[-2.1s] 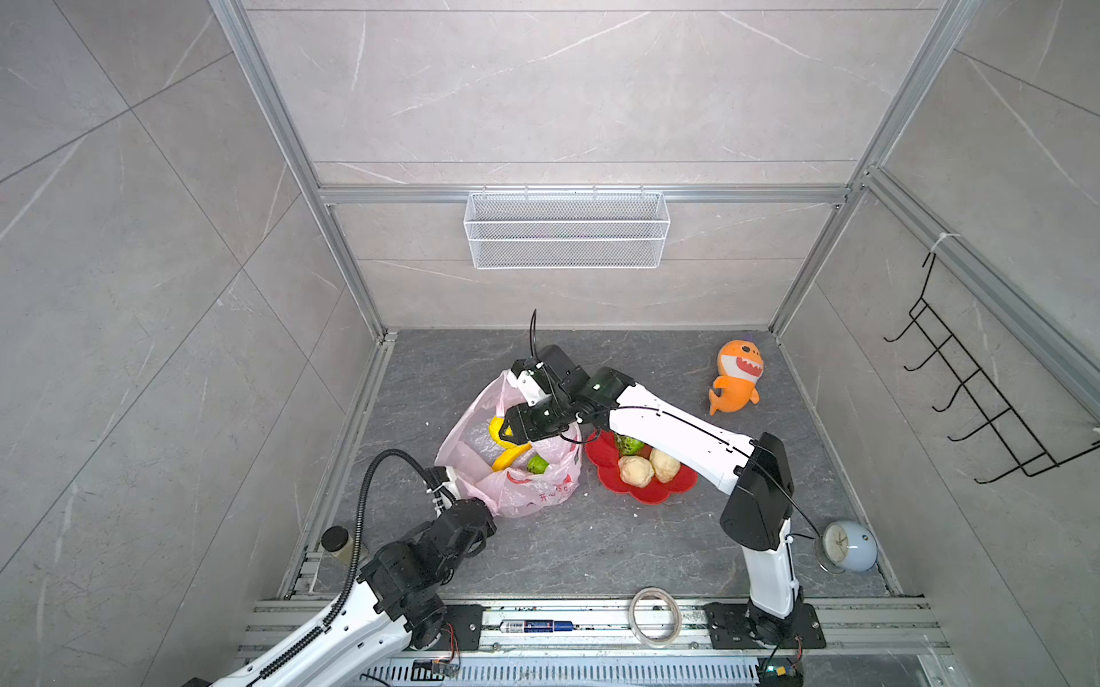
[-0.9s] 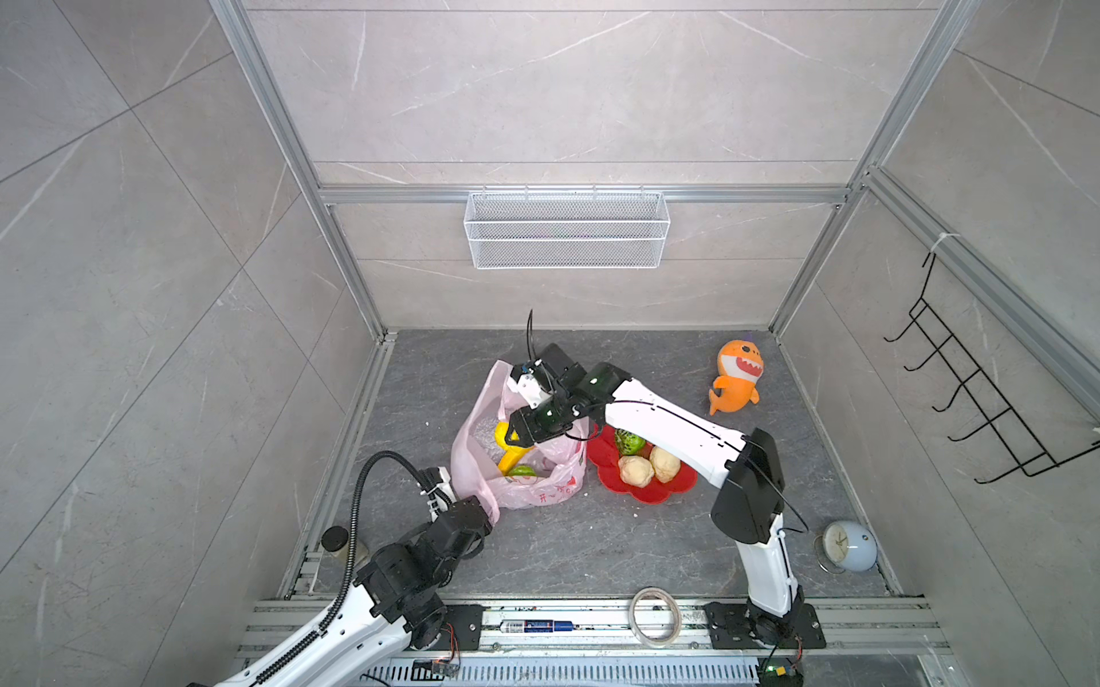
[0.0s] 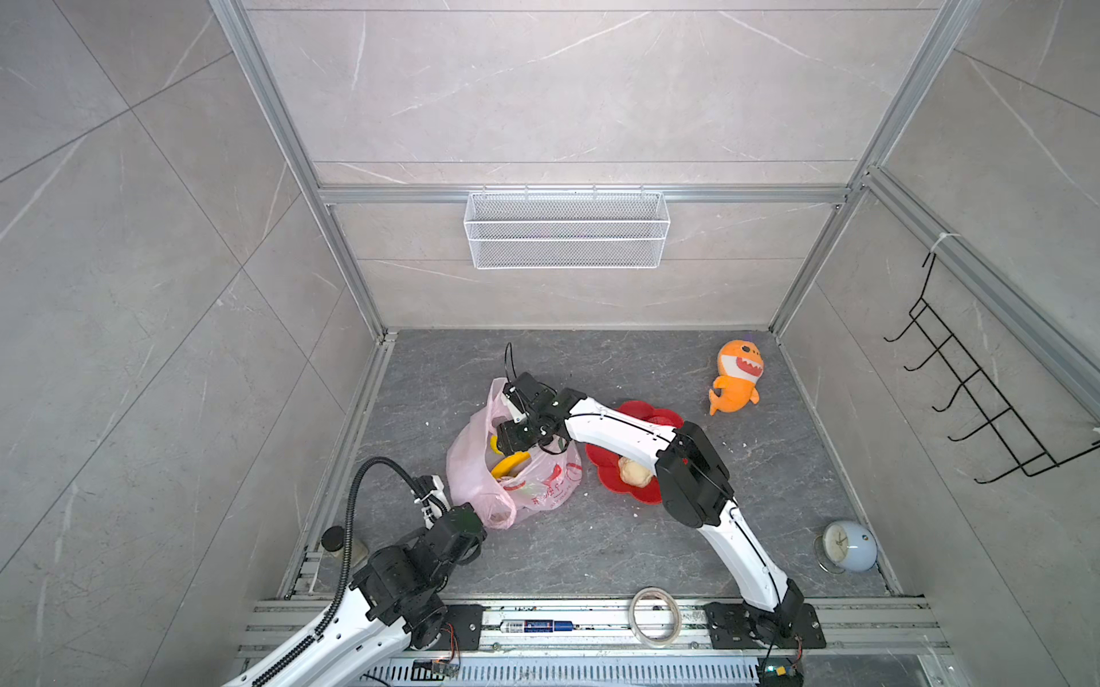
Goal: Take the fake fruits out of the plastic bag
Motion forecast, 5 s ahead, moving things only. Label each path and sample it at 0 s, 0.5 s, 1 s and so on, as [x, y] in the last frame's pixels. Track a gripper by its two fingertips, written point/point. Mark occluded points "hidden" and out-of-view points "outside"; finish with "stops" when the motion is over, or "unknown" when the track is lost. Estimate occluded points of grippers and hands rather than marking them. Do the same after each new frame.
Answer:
robot's right gripper: [498, 447]/[521, 441] [498, 449]/[525, 441] [496, 430]/[521, 422] [495, 443]/[512, 437] [490, 445]/[516, 438] [484, 441]/[512, 434] [485, 440]/[510, 435] [489, 440]/[510, 436] [484, 446]/[505, 440] [519, 442]/[540, 435] [600, 438]/[621, 435]

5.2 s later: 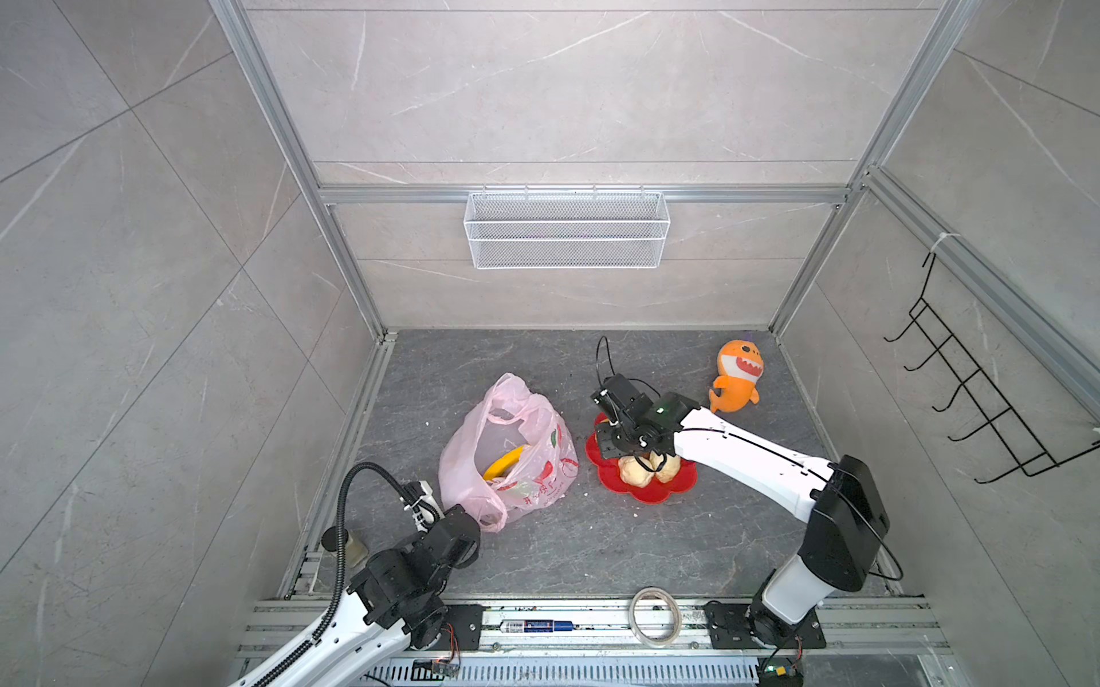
robot's right gripper: [601, 443]/[622, 440] [602, 457]/[623, 452] [603, 459]/[623, 454] [600, 459]/[628, 453] [590, 443]/[618, 436] [492, 440]/[511, 434] [496, 479]/[513, 471] [525, 504]/[542, 496] [517, 500]/[539, 491] [507, 495]/[537, 490] [501, 493]/[532, 491]

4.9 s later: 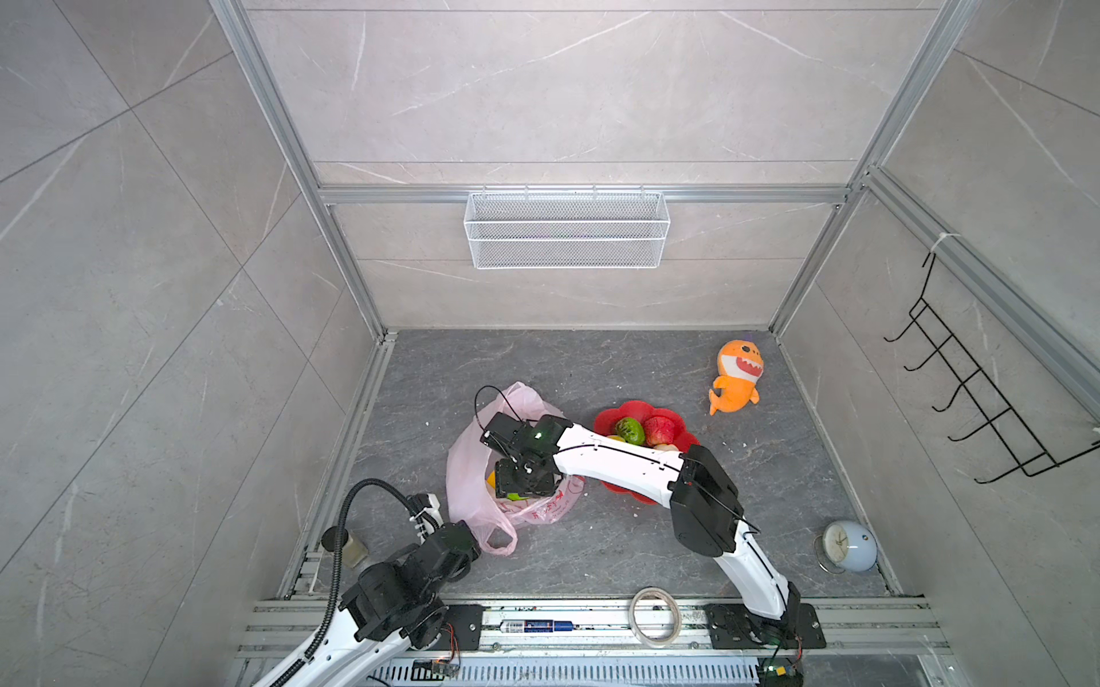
green lime: [514, 491] [511, 491] [512, 490] [514, 489] [511, 486] [495, 453] [524, 426] [609, 411] [638, 410] stops
robot's right gripper: [502, 492]/[533, 491] [500, 495]/[531, 493] [503, 493]/[525, 492] [504, 493]/[525, 492] [502, 484]/[522, 483] [489, 462]/[510, 458] [518, 434]/[540, 429] [611, 418]/[632, 417] [635, 412]/[655, 412] [630, 402]/[649, 402] [629, 406]/[648, 405]

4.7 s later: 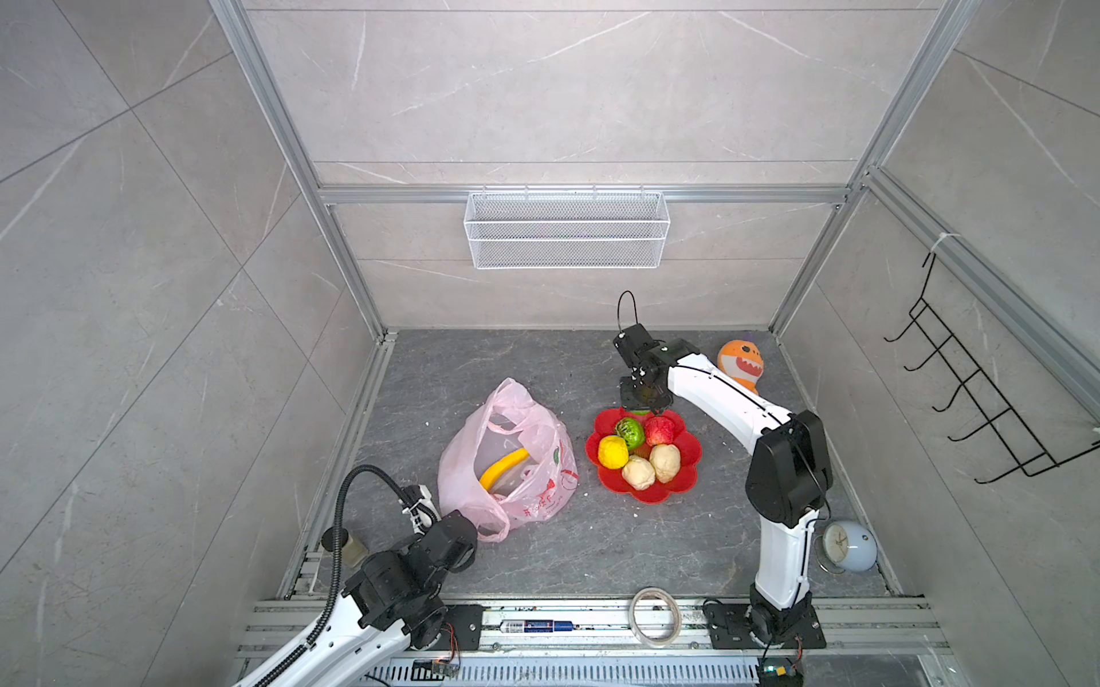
robot's right gripper: [631, 403]/[649, 403] [630, 407]/[648, 406] [631, 409]/[649, 407] [636, 413]/[654, 411] [635, 414]/[656, 412] [633, 415]/[659, 412] [639, 406]/[668, 404] [604, 404]/[633, 399] [519, 427]/[541, 422] [498, 464]/[517, 459] [512, 492]/[529, 485]

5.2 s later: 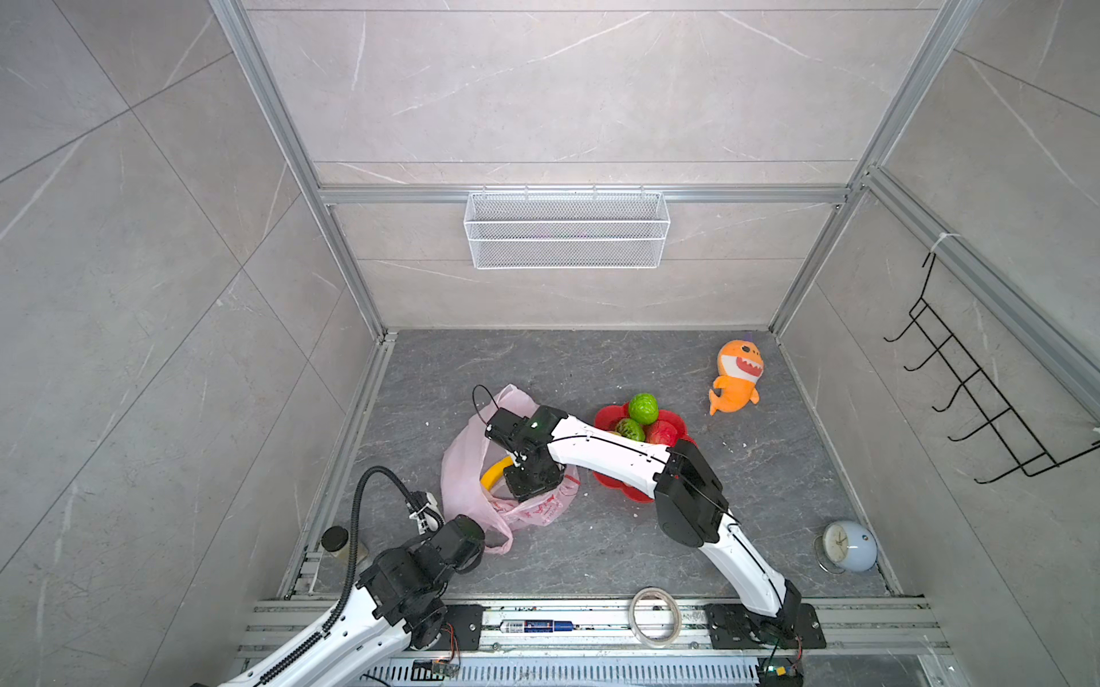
yellow banana: [498, 469] [498, 470] [498, 471] [498, 471] [498, 471] [497, 471] [497, 472] [491, 471] [481, 466] stops
robot's right gripper: [519, 500]/[536, 492] [494, 473]/[515, 471] [488, 470]/[513, 475] [489, 472]/[514, 478] [489, 474]/[513, 480] [486, 474]/[509, 482] [487, 476]/[505, 483] [484, 476]/[493, 479] [475, 468]/[482, 470] [473, 458]/[480, 460] [474, 453]/[492, 458]

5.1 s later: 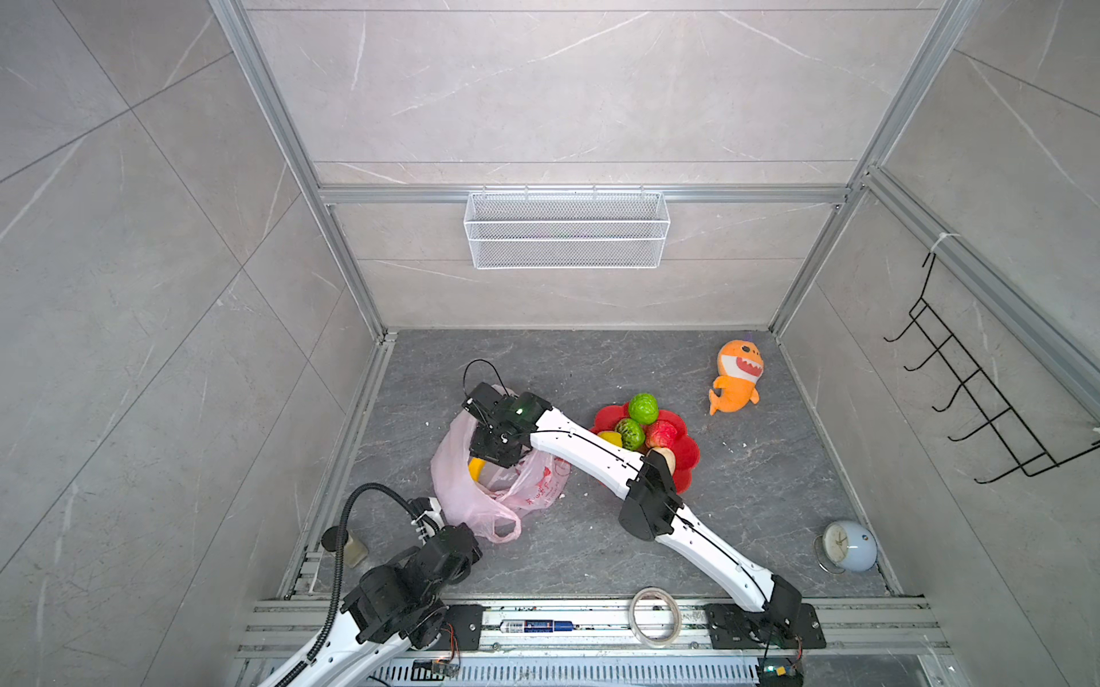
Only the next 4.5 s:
robot's left gripper: [471, 534]/[471, 534] [476, 535]/[476, 535] [476, 534]/[477, 534] [476, 534]/[477, 534] [475, 535]/[476, 534] [473, 537]/[474, 537] [485, 531]/[485, 531] [496, 532]/[496, 532] [493, 535]/[493, 535] [478, 533]/[478, 533]

